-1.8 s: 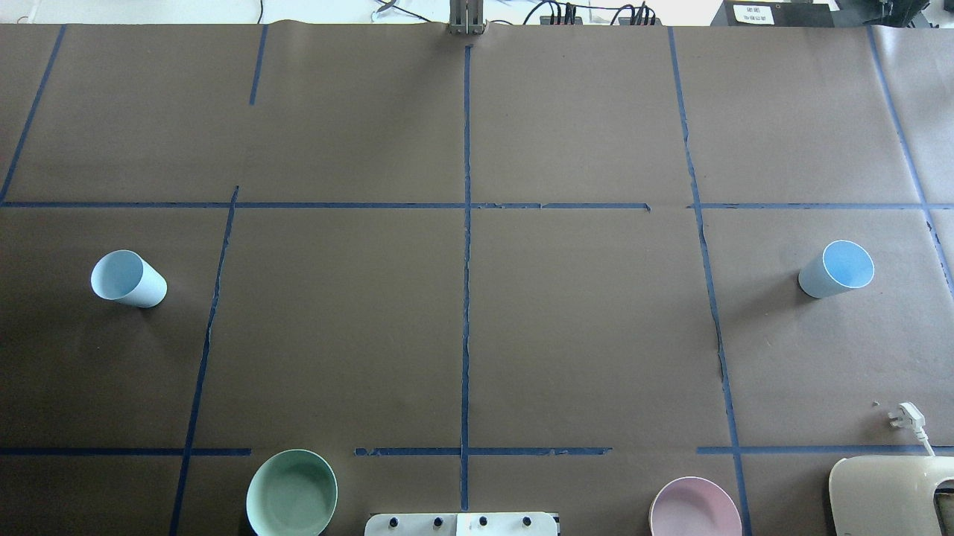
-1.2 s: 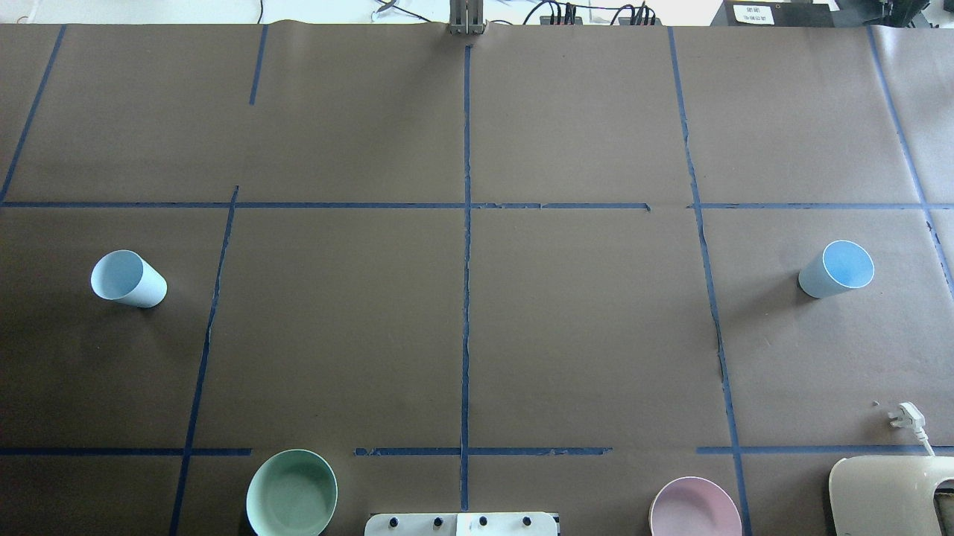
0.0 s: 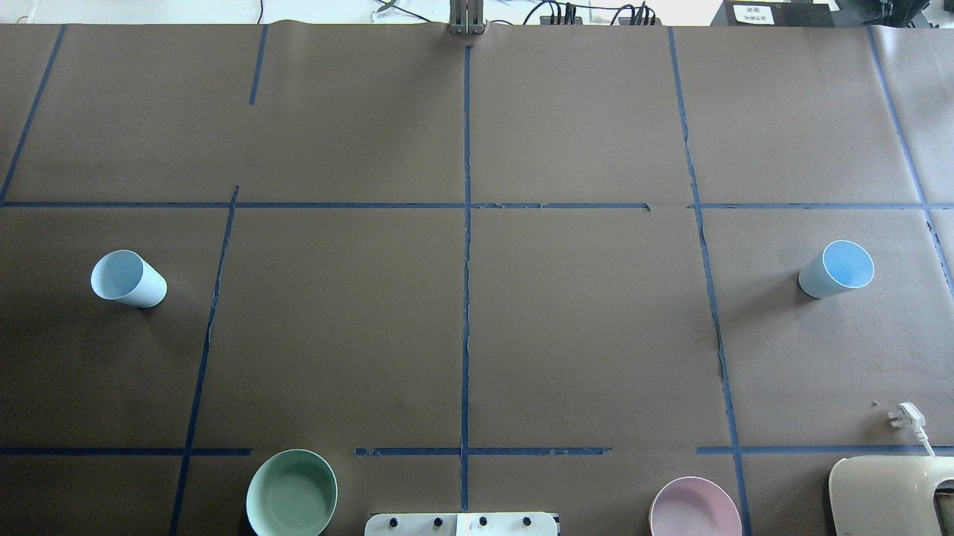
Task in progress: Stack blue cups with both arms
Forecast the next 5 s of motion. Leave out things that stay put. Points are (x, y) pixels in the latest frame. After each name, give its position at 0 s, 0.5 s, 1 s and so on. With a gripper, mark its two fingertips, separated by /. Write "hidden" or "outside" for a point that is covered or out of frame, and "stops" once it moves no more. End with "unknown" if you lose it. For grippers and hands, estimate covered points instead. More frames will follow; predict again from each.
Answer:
pale blue cup: (128, 280) (128, 280) (128, 280) (128, 280) (133, 279) (169, 258) (287, 243) (395, 272) (439, 288) (462, 298) (461, 299)
robot's left gripper: outside/(20, 214) (39, 258)/(99, 251) (62, 275)/(119, 266) (69, 286)/(124, 278) (100, 289)/(113, 287) (141, 267)/(143, 267) (261, 238)/(264, 237) (384, 285)/(386, 284) (433, 299)/(435, 298) (436, 305)/(448, 302) (382, 286)/(435, 272)
robot's right gripper: outside outside outside outside outside outside outside outside (901, 178)/outside (892, 182)/(950, 185) (891, 184)/(948, 186)

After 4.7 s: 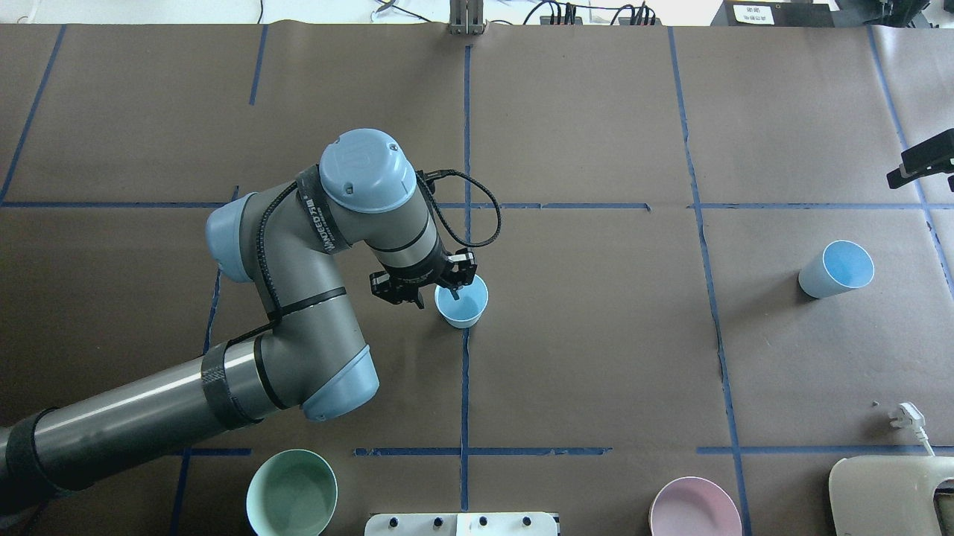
blue cup: (838, 268) (838, 268) (838, 268) (838, 268) (838, 268) (838, 268) (816, 256) (714, 215) (630, 228) (550, 255) (491, 275)
robot's left gripper: (424, 301)/(451, 294) (354, 276)/(412, 261) (267, 238)/(326, 227) (144, 174)/(203, 164) (83, 135)/(142, 124) (21, 148)/(80, 147) outside/(10, 170) outside outside outside outside
robot's right gripper: (892, 182)/(950, 185) (890, 186)/(947, 188) (890, 208)/(947, 211) (855, 239)/(908, 243) (832, 261)/(883, 266) (834, 270)/(865, 273) (829, 259)/(831, 259) (731, 216)/(733, 217) (596, 226)/(598, 226) (533, 264)/(536, 264) (494, 290)/(496, 290)

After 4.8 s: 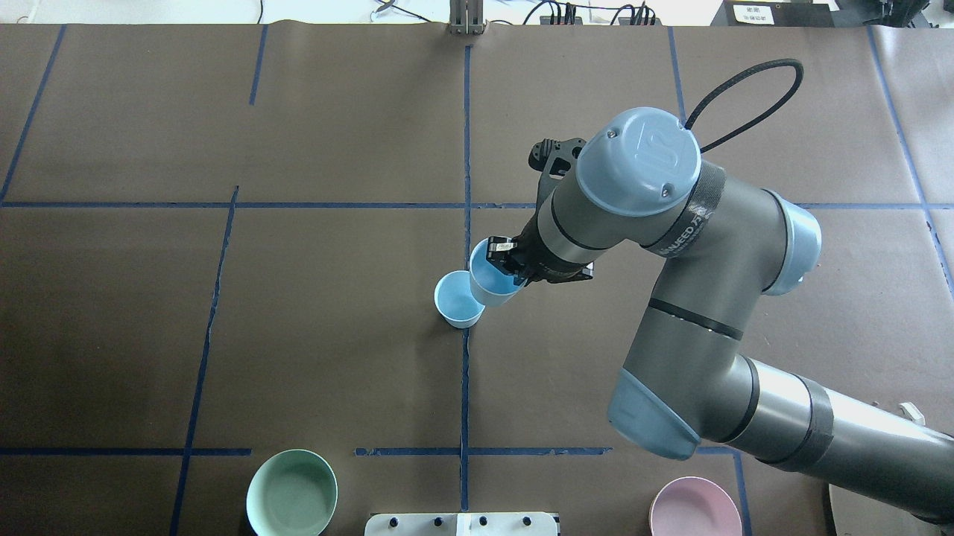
blue cup: (496, 272) (481, 280) (465, 287) (459, 292) stops
robot's right gripper: (505, 284)/(508, 285) (487, 292)/(489, 293) (483, 288)/(485, 289) (472, 286)/(488, 288) (457, 277)/(516, 286) (563, 236)/(625, 237) (731, 209)/(790, 199) (919, 211)/outside outside outside outside

